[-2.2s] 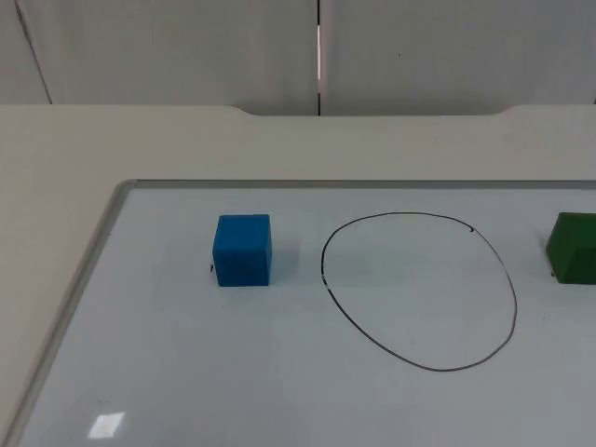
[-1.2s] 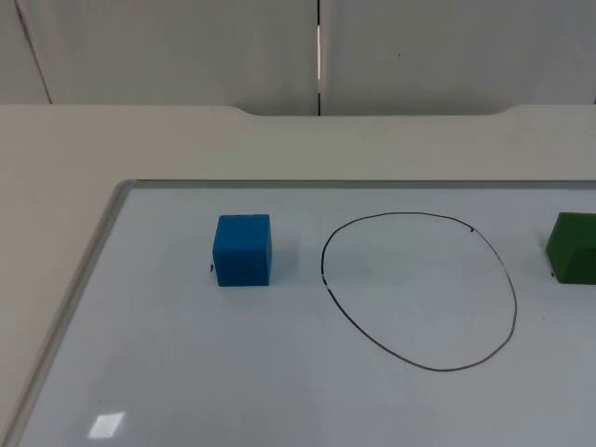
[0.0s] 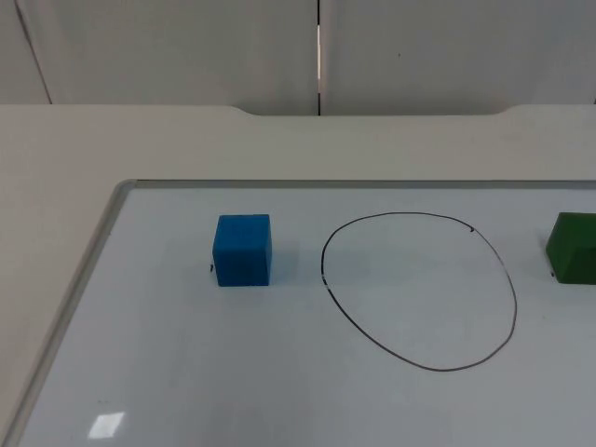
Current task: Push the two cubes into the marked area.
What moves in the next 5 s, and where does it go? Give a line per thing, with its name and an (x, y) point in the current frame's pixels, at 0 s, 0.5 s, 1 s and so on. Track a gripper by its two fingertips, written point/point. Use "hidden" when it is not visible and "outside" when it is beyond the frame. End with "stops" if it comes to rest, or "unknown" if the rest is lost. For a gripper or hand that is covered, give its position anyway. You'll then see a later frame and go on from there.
blue cube: (242, 250) (242, 250) (242, 250) (242, 250) (242, 250) (242, 250) (242, 250) (242, 250) (242, 250) (253, 249) (267, 249)
robot's left gripper: outside outside (24, 202)/(25, 202) (65, 240)/(65, 240) (97, 274)/(97, 274) (133, 256)/(133, 256) (173, 248)/(173, 248) (194, 250)/(194, 250) (198, 260)/(198, 260) (233, 259)/(233, 259) (231, 258)/(231, 258)

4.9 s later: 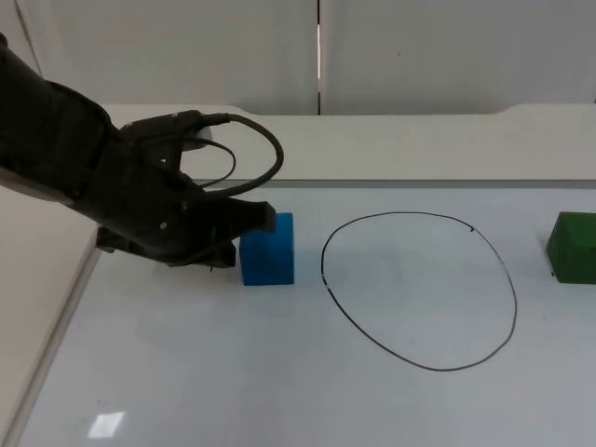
blue cube: (267, 249) (267, 249) (292, 250) (294, 250) (315, 251) (335, 252) (340, 253) (355, 254) (375, 256) stops
robot's left gripper: (230, 259)/(230, 259) (236, 253)/(236, 253) (261, 258)/(261, 258) (265, 264)/(265, 264) (282, 258)/(282, 258) (306, 263)/(306, 263) (308, 262)/(308, 262) (333, 260)/(333, 260) (347, 253)/(347, 253) (323, 189)/(323, 189) (191, 133)/(191, 133)

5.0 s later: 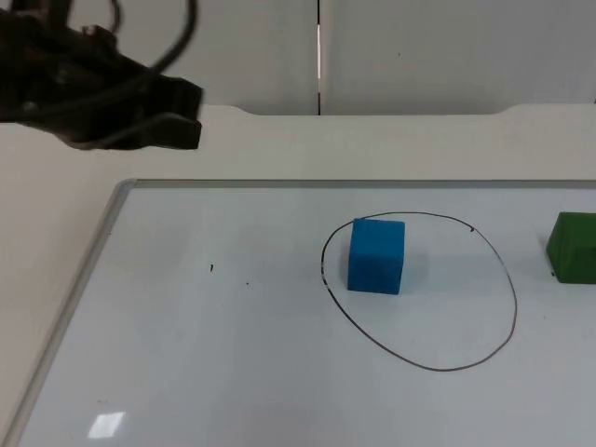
robot's left gripper: (191, 133)/(191, 133) (52, 34)/(52, 34) outside outside outside outside outside outside outside stops

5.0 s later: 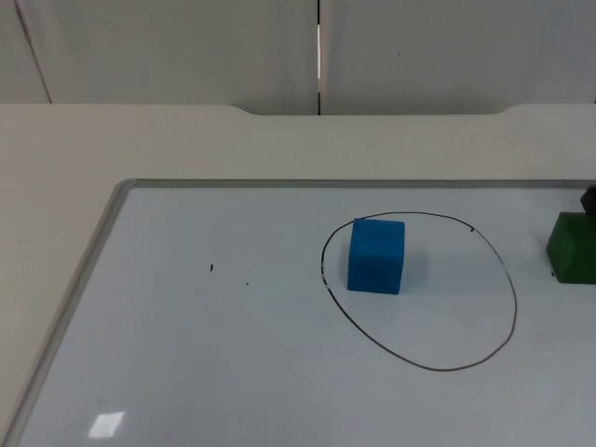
green cube: (579, 248) (579, 248) (568, 248) (557, 249) (541, 250) (521, 253) (504, 255) (498, 255) (476, 257) (455, 259) (450, 259)
robot's right gripper: outside outside outside outside outside (594, 236)/(594, 236) (569, 243)/(569, 243) (565, 244)/(565, 244) (555, 244)/(555, 244) (520, 242)/(520, 242) outside

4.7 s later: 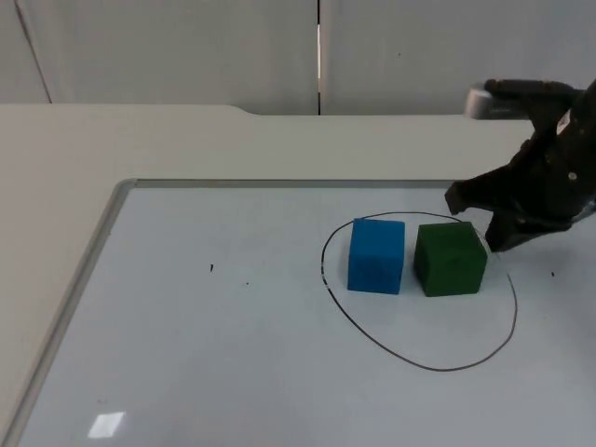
robot's right gripper: (532, 232)/(532, 232) outside outside outside outside outside outside outside stops

